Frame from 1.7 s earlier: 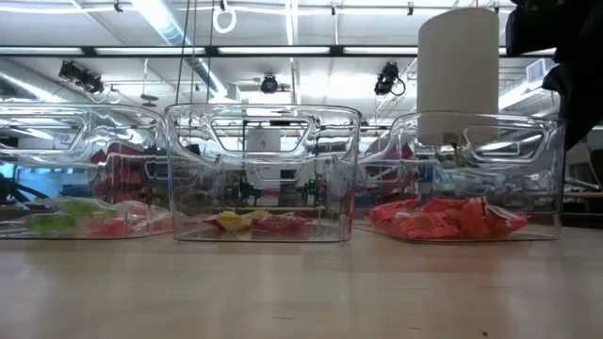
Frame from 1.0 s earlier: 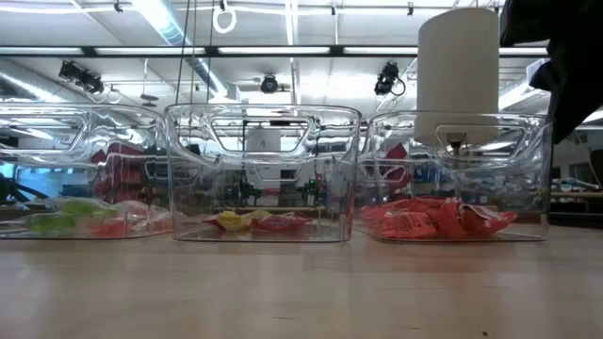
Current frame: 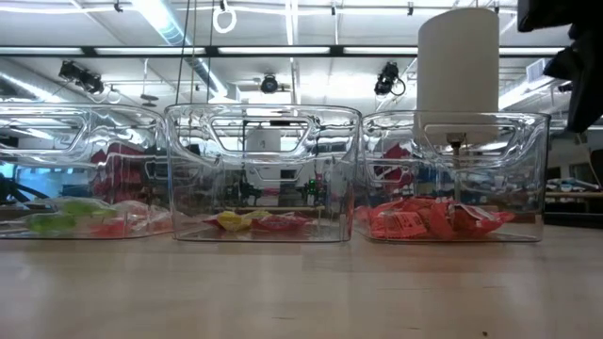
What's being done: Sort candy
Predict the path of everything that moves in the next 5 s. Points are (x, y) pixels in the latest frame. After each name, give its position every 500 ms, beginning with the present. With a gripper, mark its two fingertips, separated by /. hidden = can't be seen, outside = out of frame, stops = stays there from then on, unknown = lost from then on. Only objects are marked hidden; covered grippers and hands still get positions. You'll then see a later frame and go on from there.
robot's left gripper: outside (167, 71)/(167, 71) (187, 115)/(187, 115) (197, 118)/(197, 118) (198, 119)/(198, 119) (200, 118)/(200, 118) (198, 13)/(198, 13) outside outside outside outside
robot's right gripper: (583, 130)/(583, 130) (581, 114)/(581, 114) (575, 112)/(575, 112) (573, 112)/(573, 112) (569, 112)/(569, 112) (569, 111)/(569, 111) (585, 102)/(585, 102) outside outside outside outside

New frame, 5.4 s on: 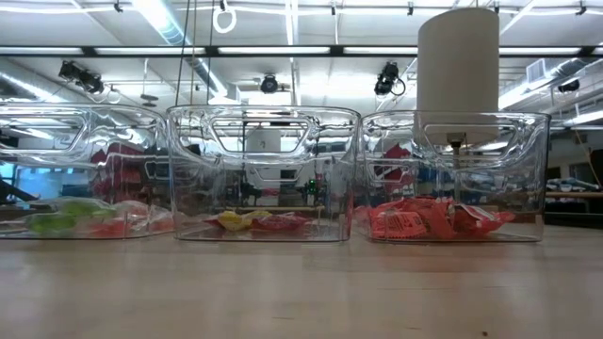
robot's left gripper: outside outside (119, 2)/(119, 2) outside outside (108, 73)/(108, 73) (142, 102)/(142, 102) (142, 96)/(142, 96) stops
robot's right gripper: outside outside outside outside outside (496, 41)/(496, 41) (484, 73)/(484, 73) stops

